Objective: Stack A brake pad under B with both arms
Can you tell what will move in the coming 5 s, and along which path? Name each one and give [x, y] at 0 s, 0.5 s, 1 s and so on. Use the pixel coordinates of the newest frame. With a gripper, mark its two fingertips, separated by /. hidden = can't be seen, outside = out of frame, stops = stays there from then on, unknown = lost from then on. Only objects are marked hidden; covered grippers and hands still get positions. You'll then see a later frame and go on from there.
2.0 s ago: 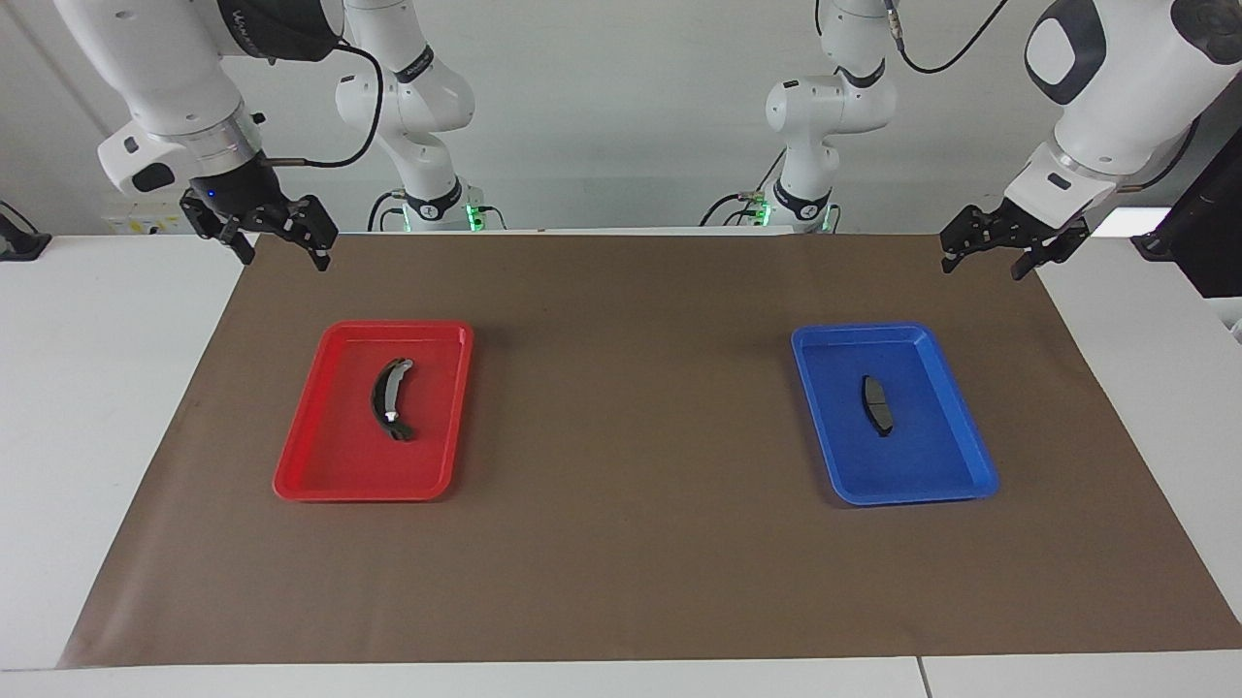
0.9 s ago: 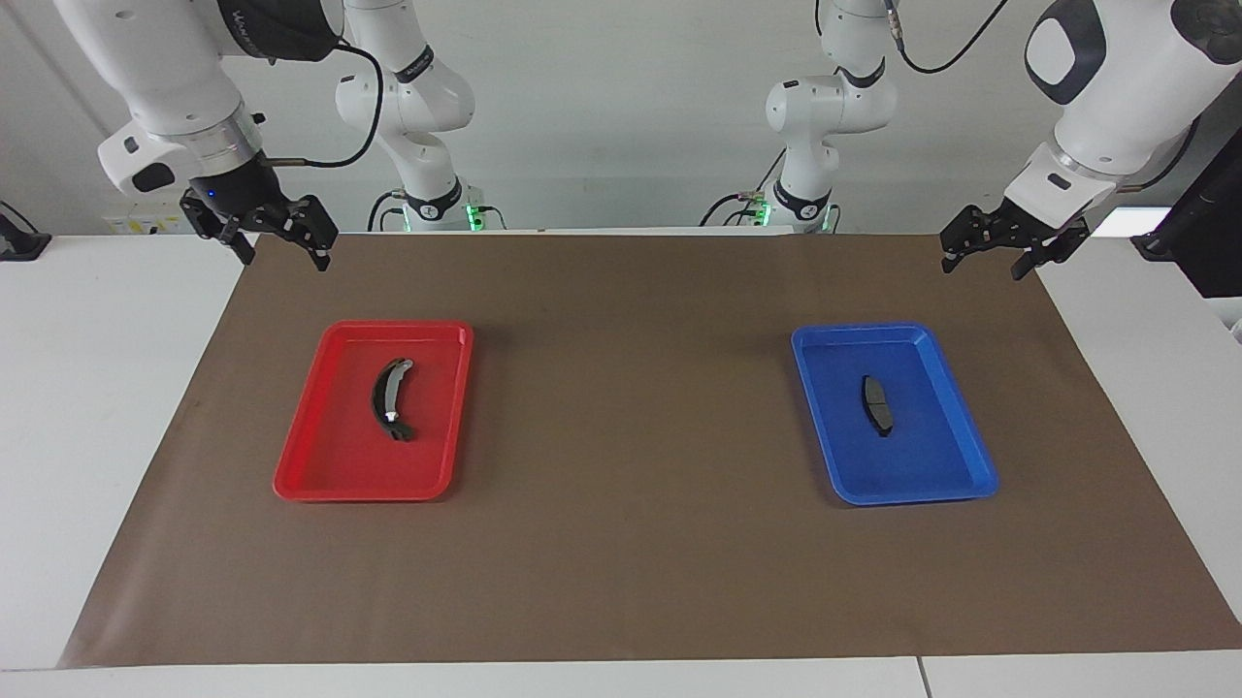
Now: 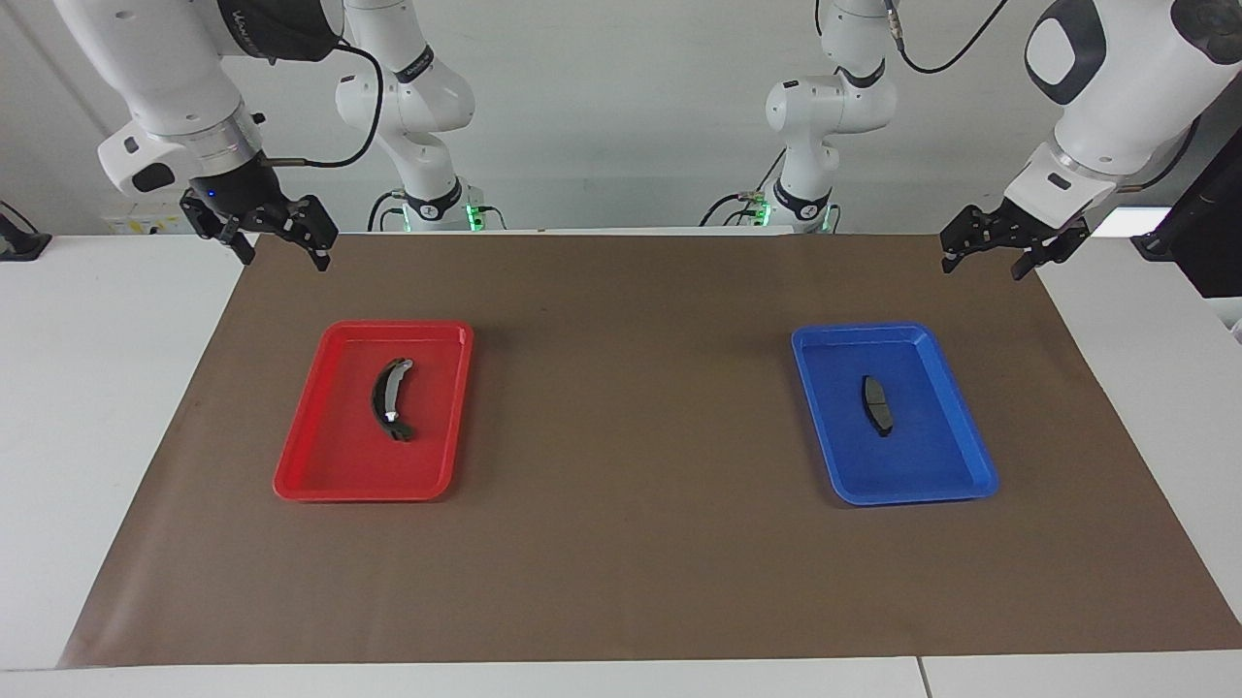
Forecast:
small dark brake pad: [877, 405] [877, 405] [877, 405] [877, 405] [879, 401] [883, 394] [852, 385] [718, 399] [636, 405] stops
curved brake shoe: [390, 399] [390, 399] [390, 399] [390, 399] [390, 399] [390, 399] [390, 399] [390, 399] [390, 399] [398, 396] [433, 385]
robot's left gripper: [954, 265]/[1020, 270] [955, 271]/[1021, 277] [927, 330]/[990, 335] [886, 379]/[941, 385] [866, 403]/[914, 407] [874, 398]/[896, 399] [848, 372]/[871, 374] [695, 398]/[717, 397] [622, 401]/[643, 401] [610, 395]/[656, 395] [736, 371]/[792, 368]
robot's right gripper: [250, 258]/[320, 265] [250, 258]/[320, 265] [250, 258]/[320, 265] [251, 259]/[321, 266] [272, 291]/[341, 295] [323, 358]/[385, 355] [353, 395]/[409, 388] [358, 404]/[411, 397] [364, 403]/[409, 397] [375, 399]/[399, 396] [387, 385]/[413, 383]

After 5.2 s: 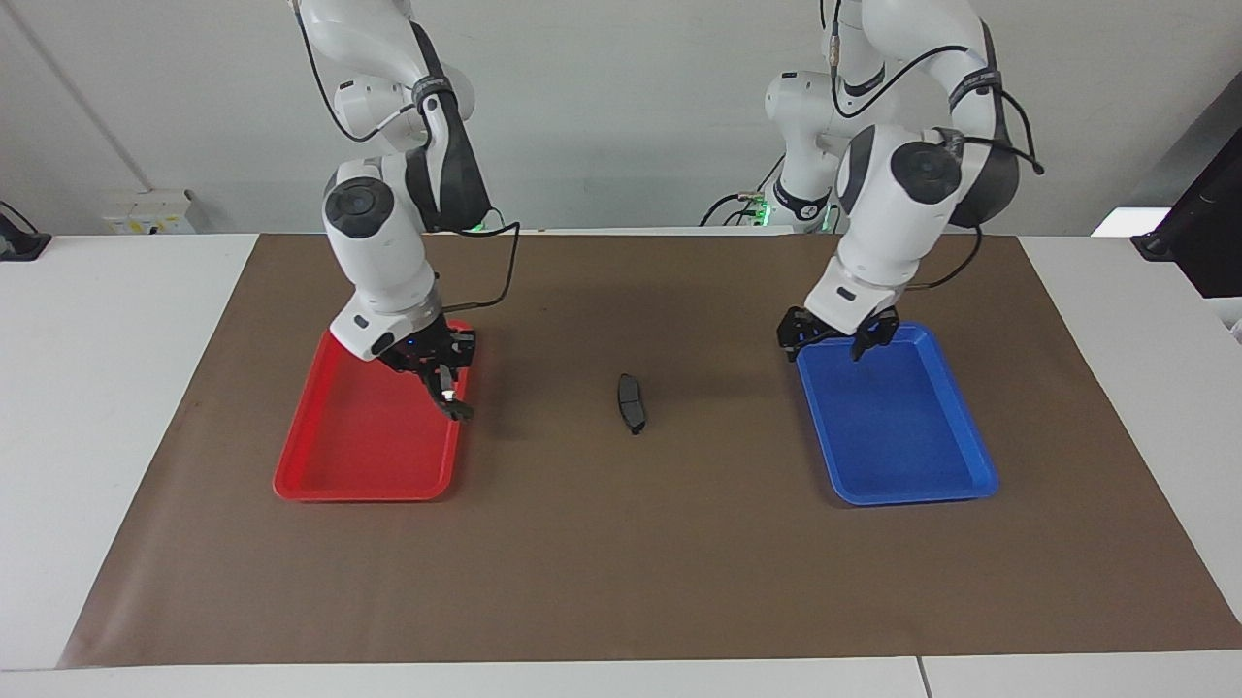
curved brake shoe: [444, 382] [555, 385] [613, 401] [626, 401] stops
robot's left gripper: [792, 357]/[850, 356] [880, 304]/[943, 308] [932, 266]/[996, 268] [946, 261]/[1008, 263] stops
robot's right gripper: [423, 380]/[450, 378] [536, 383]/[562, 381] [594, 402]/[618, 399] [604, 408]/[628, 405] [610, 404]/[633, 401] [607, 405]/[631, 402] [606, 407]/[632, 404] [590, 404]/[642, 397] [485, 379]/[545, 382] [373, 331]/[434, 342] [282, 275]/[343, 286]

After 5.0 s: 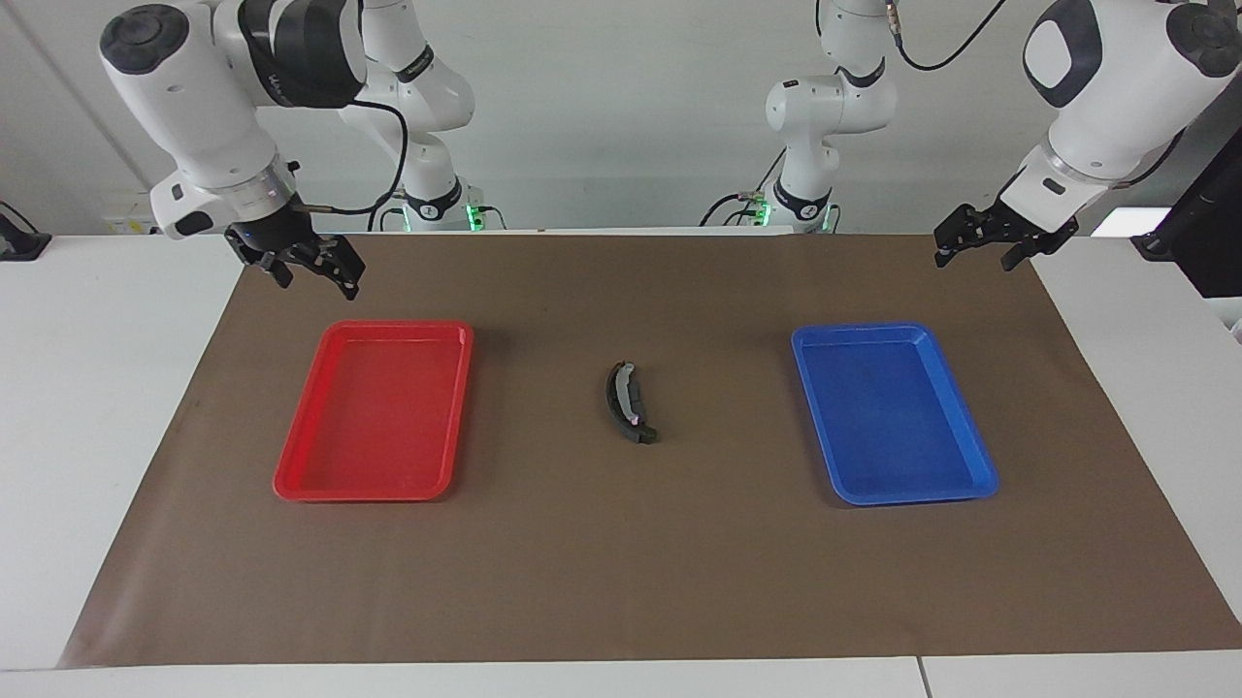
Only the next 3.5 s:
robot's right gripper: [285, 279]/[347, 291] [273, 246]/[339, 257] [269, 249]/[336, 261] [264, 248]/[330, 260] [252, 249]/[317, 262] [259, 249]/[326, 260] stops

